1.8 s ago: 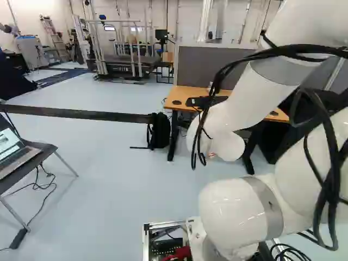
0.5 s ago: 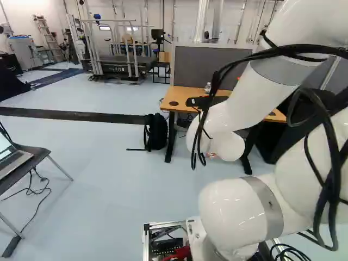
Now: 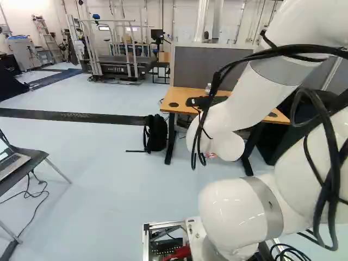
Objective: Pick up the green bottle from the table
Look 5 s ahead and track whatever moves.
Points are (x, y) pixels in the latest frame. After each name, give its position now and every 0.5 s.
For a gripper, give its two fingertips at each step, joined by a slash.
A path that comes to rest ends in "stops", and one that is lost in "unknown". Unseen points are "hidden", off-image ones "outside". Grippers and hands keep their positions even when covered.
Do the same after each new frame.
green bottle with orange cap: (237, 86) (227, 88) (217, 89) (203, 92) (190, 95) (190, 98) stops
robot's right gripper: (180, 118)/(204, 117) (180, 118)/(204, 117) (180, 118)/(204, 117) (180, 118)/(204, 117) (180, 118)/(204, 117) (180, 118)/(204, 117) (179, 115)/(202, 114) (179, 107)/(202, 106) (181, 98)/(203, 98) (183, 94)/(204, 94) (184, 91)/(205, 92)

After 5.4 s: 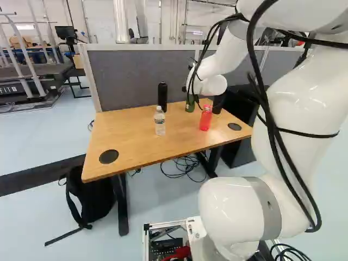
green bottle with orange cap: (191, 99) (191, 99) (191, 99) (191, 99) (191, 99) (190, 99) (190, 99) (190, 99) (190, 95) (189, 92) (188, 91)
robot's right gripper: (185, 90)/(205, 90) (185, 90)/(204, 90) (184, 93)/(203, 93) (183, 94)/(201, 94) (182, 93)/(199, 94) (181, 97)/(197, 97) (184, 98)/(193, 98) (185, 97)/(192, 97) (185, 93)/(192, 93) (184, 90)/(192, 90) (182, 88)/(191, 88)

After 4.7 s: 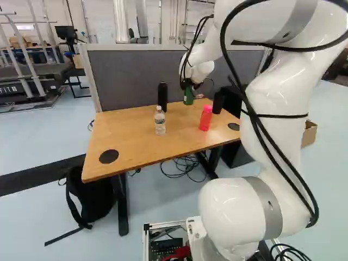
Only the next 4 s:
green bottle with orange cap: (189, 91) (188, 91) (187, 93) (187, 95) (187, 98) (188, 100) (189, 105) (191, 113) (193, 119)
robot's right gripper: (183, 89)/(191, 89) (181, 88)/(190, 88) (180, 91)/(189, 91) (179, 94)/(189, 94) (180, 95)/(189, 95) (180, 98)/(190, 98) (181, 103)/(191, 103) (183, 110)/(194, 109) (185, 114)/(195, 114)

